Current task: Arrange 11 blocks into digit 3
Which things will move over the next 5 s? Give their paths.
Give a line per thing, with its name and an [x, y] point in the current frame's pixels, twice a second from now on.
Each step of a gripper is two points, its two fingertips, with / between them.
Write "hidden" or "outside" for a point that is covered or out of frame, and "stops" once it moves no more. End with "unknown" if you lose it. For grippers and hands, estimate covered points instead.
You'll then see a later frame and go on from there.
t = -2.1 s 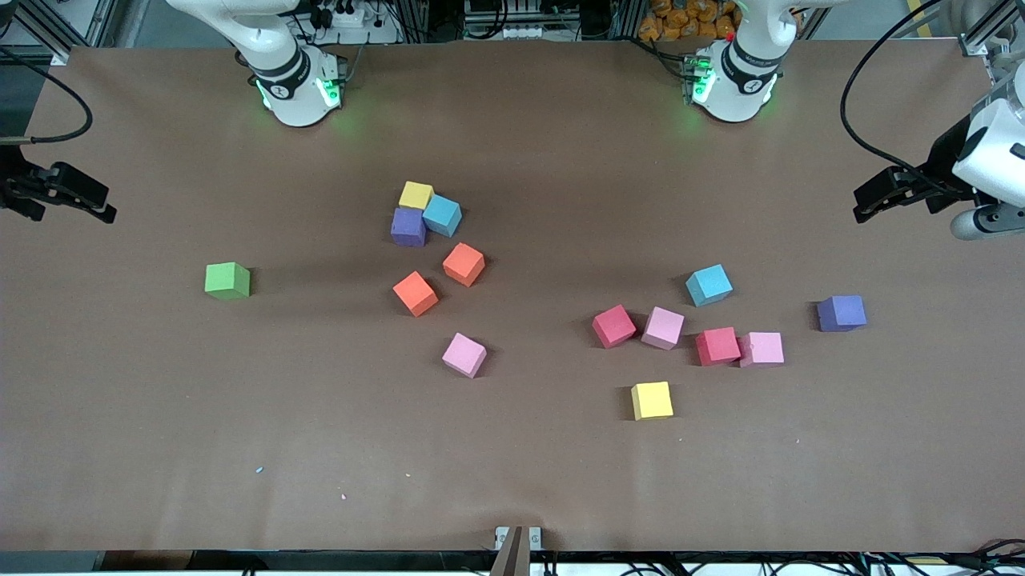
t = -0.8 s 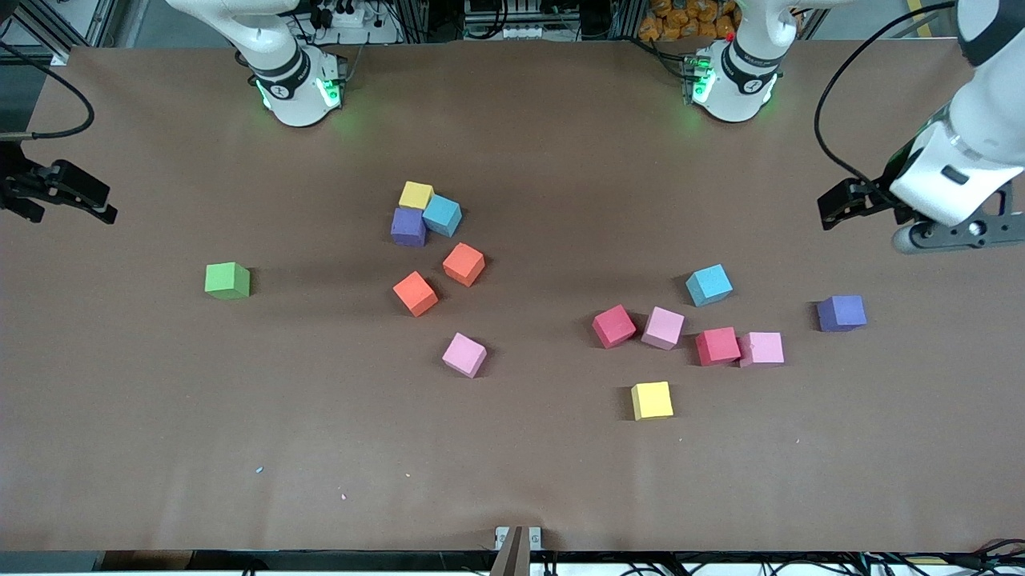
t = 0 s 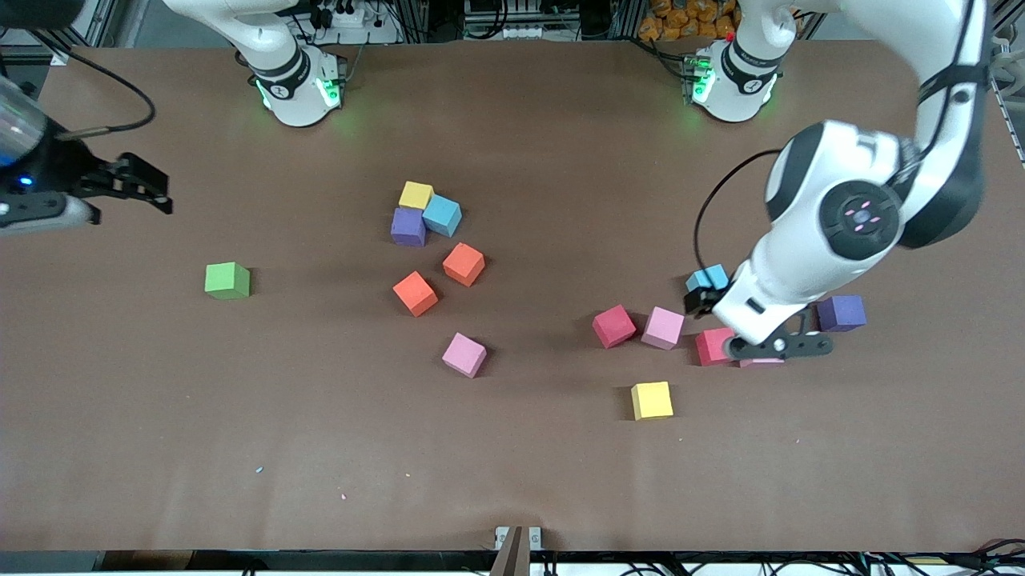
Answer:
red block: [613, 326] [613, 326] [613, 326] [613, 326] [613, 326] [613, 326] [611, 325] [590, 294] hidden [542, 213] [530, 201]
robot's left gripper: [699, 314]/[756, 311] [642, 352]/[690, 340] [609, 344]/[651, 324] [595, 335]/[634, 316] [599, 333]/[637, 315] [597, 338]/[635, 320] [600, 334]/[625, 322] [580, 300]/[605, 291] [553, 240]/[578, 235] [531, 215]/[555, 211] [517, 207]/[541, 205]
robot's right gripper: [103, 220]/[169, 210] [219, 221]/[274, 202] [296, 214]/[343, 191] [346, 219]/[383, 190] [399, 217]/[427, 182] [422, 223]/[445, 188] [429, 228]/[450, 194] [434, 225]/[452, 192] [434, 224]/[452, 192] [444, 212]/[453, 192] [446, 213]/[452, 194]

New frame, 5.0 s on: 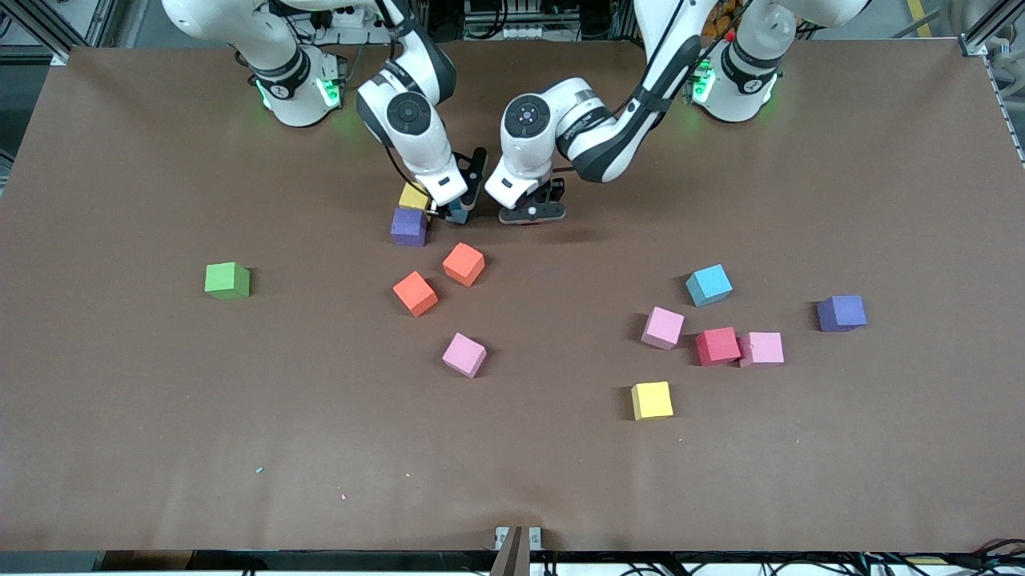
light blue block: [453, 206] [450, 208] [449, 209] [444, 213] [442, 213] [440, 215] [439, 216] [439, 216] [451, 206] [473, 189] [479, 189]
robot's left gripper: [517, 207]/[541, 205] [510, 199]/[535, 198] [508, 199]/[532, 200] [506, 200]/[531, 201] [501, 198]/[526, 199] [501, 201]/[526, 202] [494, 200]/[532, 201] [494, 203]/[535, 202] [542, 232]/[587, 229] [615, 275]/[662, 282] [641, 309]/[686, 323]
robot's right gripper: [446, 213]/[452, 194] [444, 217]/[448, 197] [444, 217]/[447, 197] [436, 223]/[440, 203] [435, 222]/[439, 202] [431, 227]/[433, 206] [431, 227]/[433, 206] [431, 227]/[433, 206] [439, 220]/[441, 200] [468, 196]/[472, 176] [471, 198]/[475, 178]

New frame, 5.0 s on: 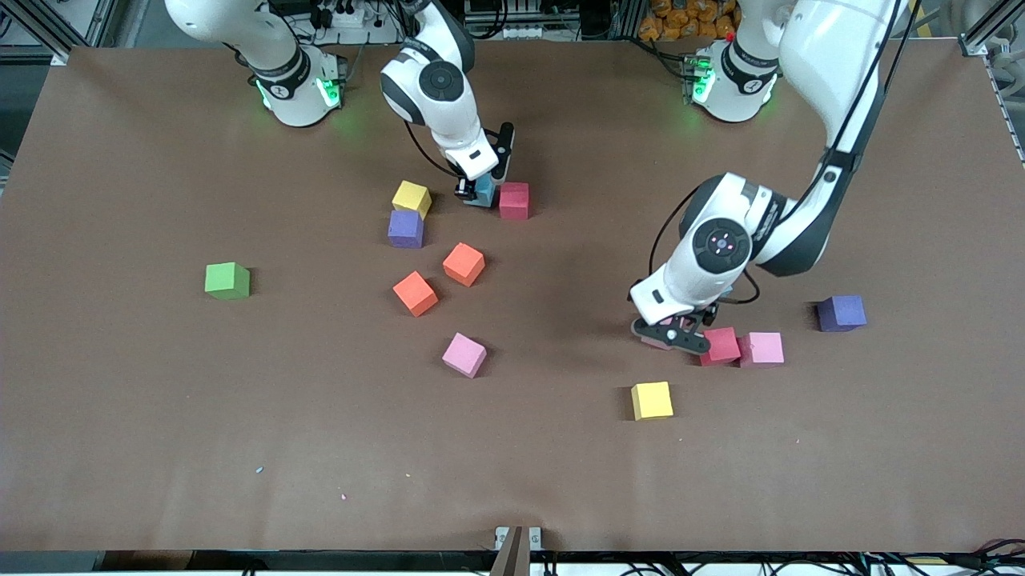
pink block: [663, 328] [663, 328] hidden hidden hidden hidden hidden [647, 305] [649, 300] [646, 287] [639, 267]
robot's left gripper: [642, 308]/[686, 322] [651, 323]/[694, 339] [644, 322]/[686, 337] [642, 321]/[683, 336] [646, 324]/[672, 332] [647, 320]/[673, 325] [639, 312]/[665, 310] [638, 310]/[661, 298] [641, 312]/[659, 293] [640, 306]/[653, 282] [635, 282]/[645, 257]
robot's right gripper: [471, 197]/[476, 178] [468, 206]/[472, 186] [476, 213]/[479, 193] [482, 209]/[484, 189] [486, 209]/[488, 189] [488, 208]/[490, 189] [489, 209]/[491, 189] [488, 215]/[492, 181] [477, 213]/[482, 177] [445, 215]/[455, 178] [400, 229]/[422, 194]

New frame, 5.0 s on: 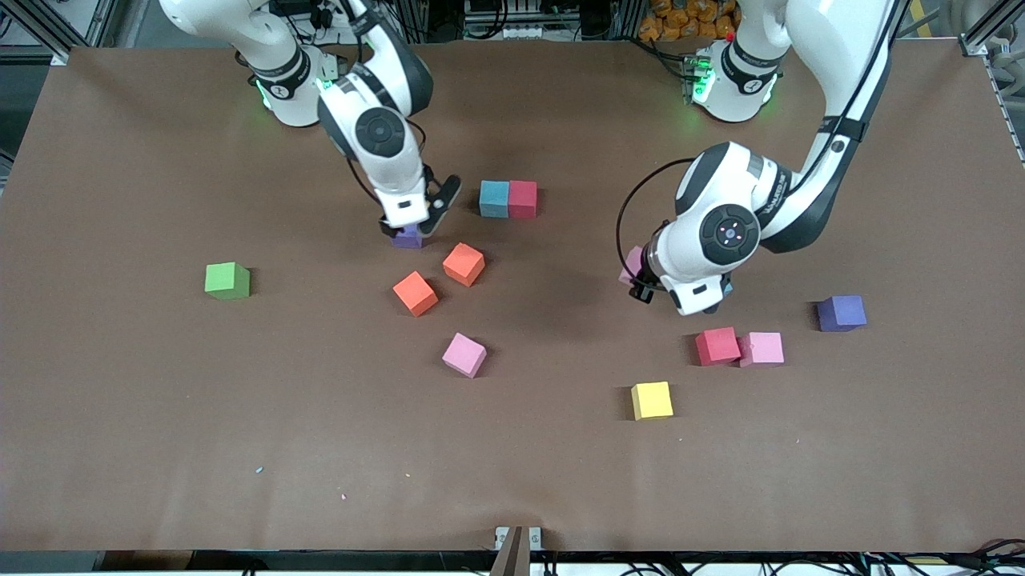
pink block: [639, 267] [636, 244] [609, 240] [582, 223] [570, 212] [563, 205] [562, 205] [560, 203] [558, 203] stops
purple block: [405, 229] [405, 229] [405, 229] [405, 229] [405, 231] [404, 232] [401, 230] [401, 232] [403, 240] [413, 235] [431, 224]
robot's left gripper: [635, 283]/[645, 258] [636, 258]/[642, 232] [610, 257]/[613, 230] [579, 238]/[580, 213] [561, 222]/[562, 199] [562, 216]/[561, 194] [560, 216]/[558, 195] [559, 215]/[558, 194] [557, 216]/[555, 195] stops
robot's right gripper: [402, 228]/[423, 194] [379, 221]/[417, 202] [367, 228]/[405, 213] [381, 233]/[420, 225] [386, 231]/[424, 227] [386, 229]/[422, 228] [386, 223]/[417, 224] [391, 224]/[413, 224] [392, 237]/[414, 232] [399, 232]/[421, 225] [415, 220]/[438, 216]

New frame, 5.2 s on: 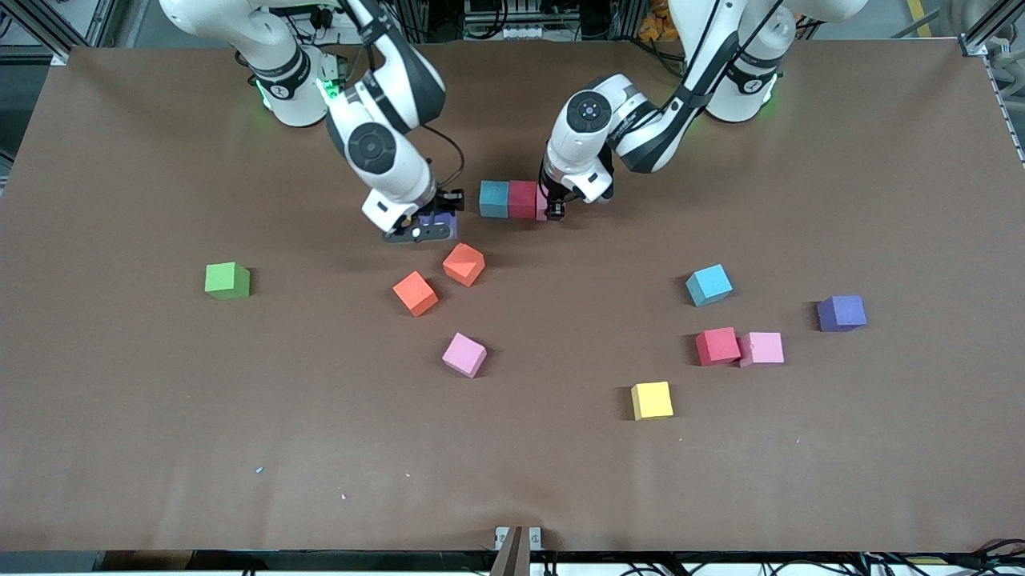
purple block: [437, 221] [465, 220] [480, 228] [484, 228] stops
robot's left gripper: [549, 214]/[548, 193] [549, 215]/[548, 194] [550, 217]/[548, 195] [551, 222]/[549, 186] [550, 221]/[551, 184] [557, 217]/[564, 180] [586, 252]/[602, 213] [604, 300]/[630, 264] [620, 347]/[660, 323] [639, 369]/[686, 359] [639, 374]/[686, 367]
robot's right gripper: [427, 214]/[450, 212] [456, 214]/[480, 215] [472, 219]/[494, 222] [477, 225]/[499, 228] [477, 223]/[499, 224] stops

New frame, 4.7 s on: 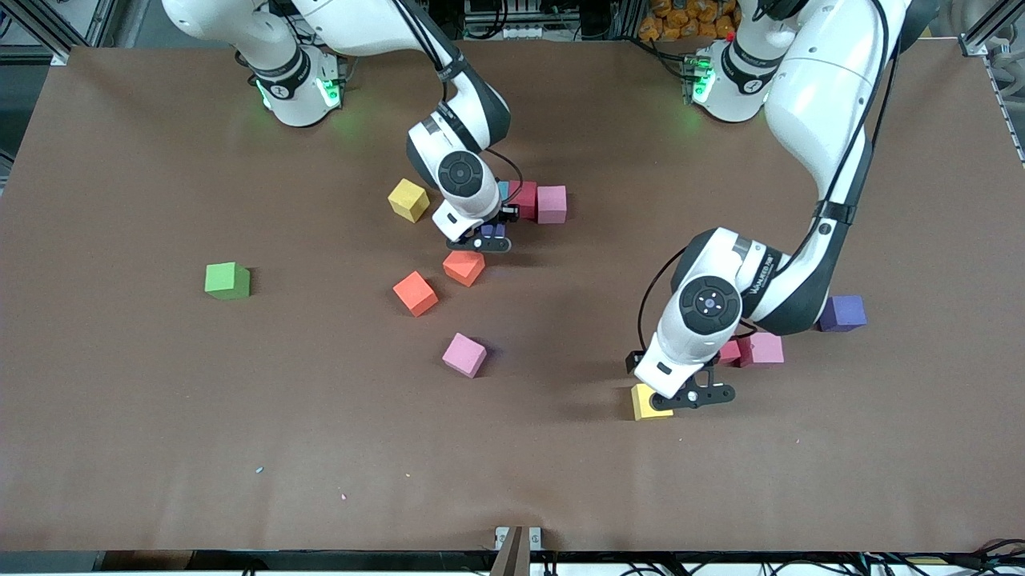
yellow block: [652, 400] [652, 400] [652, 400] [652, 400] [652, 400] [652, 400] [652, 400] [654, 398] [670, 382] [678, 363] [681, 344]
robot's left gripper: [643, 372]/[691, 365] [639, 376]/[685, 369] [640, 381]/[686, 374] [638, 394]/[684, 388] [637, 407]/[682, 400] [633, 408]/[677, 401] [634, 406]/[672, 400] [636, 407]/[661, 401] [666, 387]/[688, 373] [672, 375]/[690, 355] [680, 346]/[698, 323]
robot's right gripper: [480, 219]/[502, 220] [480, 219]/[502, 219] [477, 220]/[506, 220] [472, 221]/[510, 221] [466, 228]/[505, 228] [457, 235]/[497, 237] [449, 241]/[490, 244] [433, 245]/[476, 248] [441, 252]/[478, 273] [449, 251]/[482, 273] [453, 252]/[481, 269]

